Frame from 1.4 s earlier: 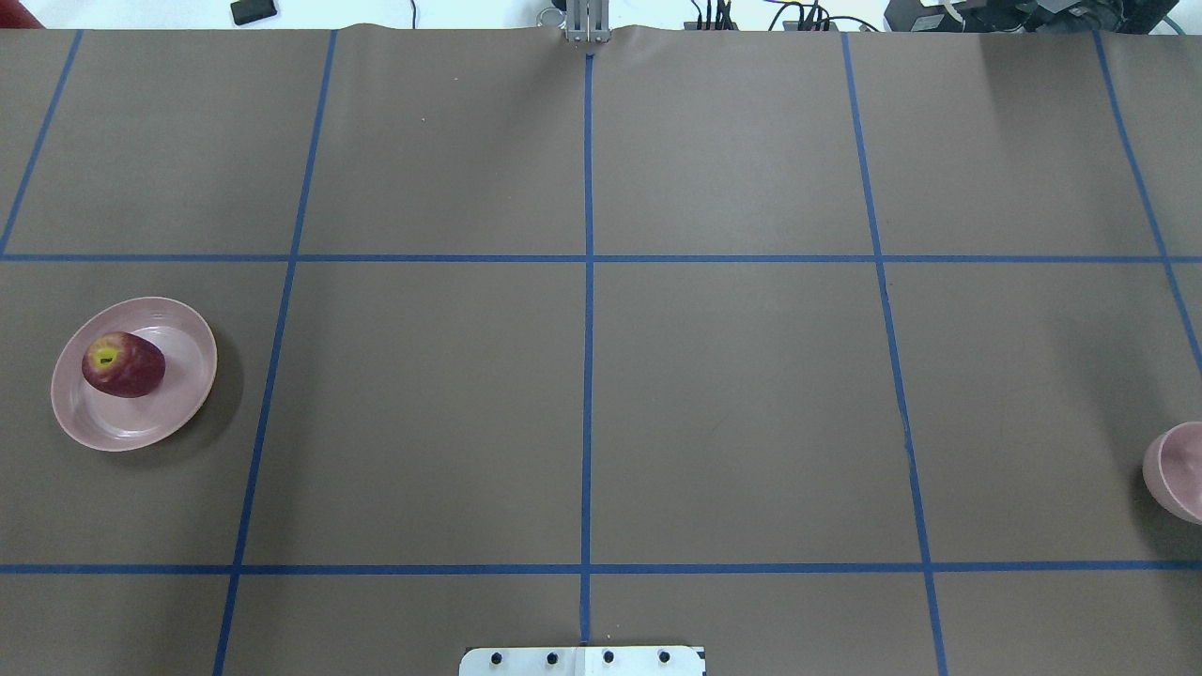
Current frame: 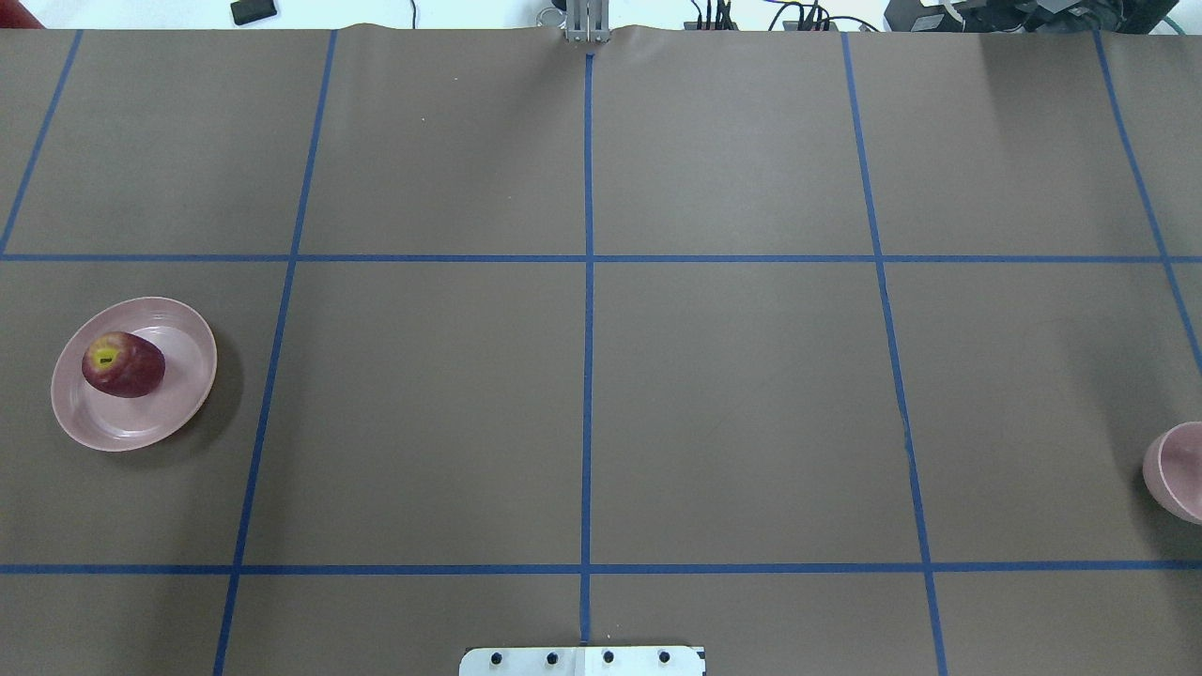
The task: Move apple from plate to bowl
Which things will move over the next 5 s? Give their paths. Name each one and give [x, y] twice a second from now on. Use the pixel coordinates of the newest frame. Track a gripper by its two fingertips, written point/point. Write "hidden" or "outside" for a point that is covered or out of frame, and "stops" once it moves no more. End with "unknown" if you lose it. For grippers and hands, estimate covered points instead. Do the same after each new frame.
small pink bowl: [1196, 471] [1196, 471] [1196, 471] [1196, 471] [1191, 468] [1166, 450] [1040, 405] [802, 360] [683, 342] [629, 337] [583, 333]
robot's right gripper: outside outside outside outside outside outside [1084, 397]/[1086, 397] [838, 358]/[841, 358] [696, 350]/[699, 351] [628, 343]/[631, 344] [626, 347]/[631, 348]

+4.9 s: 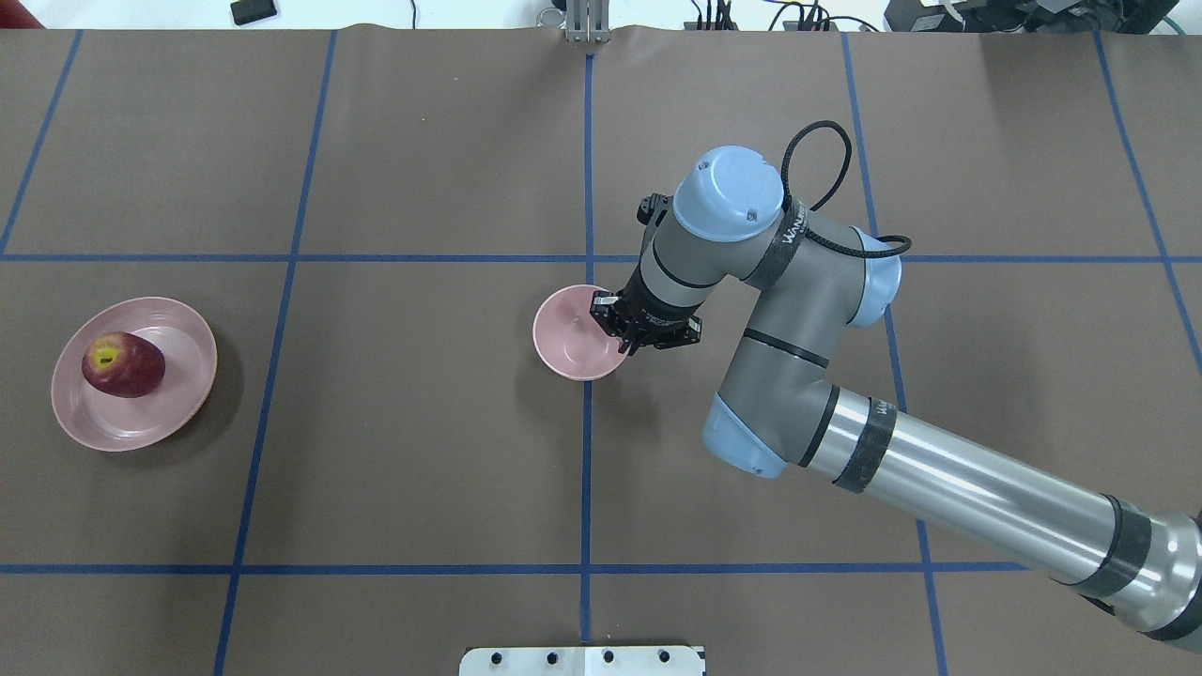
red apple: [122, 364] [122, 364] [122, 364] [122, 364] [122, 364] [122, 364] [123, 364] [132, 364] [200, 355] [352, 333] [463, 322]
robot's left gripper: outside outside outside [10, 333]/[79, 332] [68, 352]/[138, 347] [93, 357]/[162, 355] [94, 361]/[164, 359] [104, 367]/[167, 366] [141, 354]/[202, 352] [321, 328]/[390, 322] [493, 291]/[560, 281]
robot's right gripper: [626, 347]/[629, 348] [611, 338]/[650, 349] [659, 343]/[731, 359] [728, 352]/[800, 359] [778, 370]/[847, 371] [802, 381]/[870, 381] [805, 381]/[873, 382] [809, 377]/[877, 378] [850, 369]/[918, 370] [958, 361]/[1026, 355] [1081, 365]/[1149, 351]

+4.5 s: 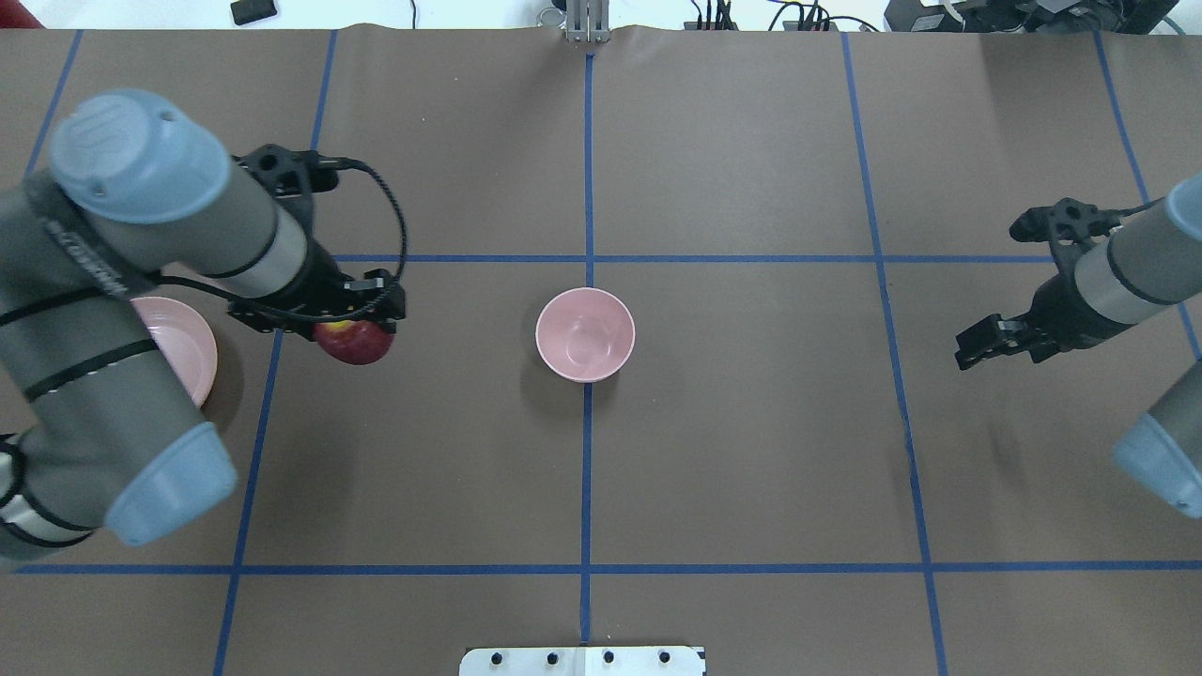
red apple: [355, 332] [465, 322] [573, 312] [575, 320] [578, 328] stops
robot's left gripper: [325, 328]/[394, 322] [496, 290]/[563, 281] [545, 314]/[606, 307] [546, 324]/[615, 317] [519, 329]/[590, 323] [323, 360]/[401, 370] [138, 346]/[213, 365] outside/[43, 341] outside outside outside
robot's right gripper: [961, 361]/[1029, 355] [1083, 365]/[1150, 351] [1097, 372]/[1164, 358] [1096, 375]/[1162, 360] [1096, 375]/[1162, 360] [1101, 374]/[1167, 360] [1119, 370]/[1187, 357] [1130, 370]/[1198, 357] [1144, 353]/outside outside outside

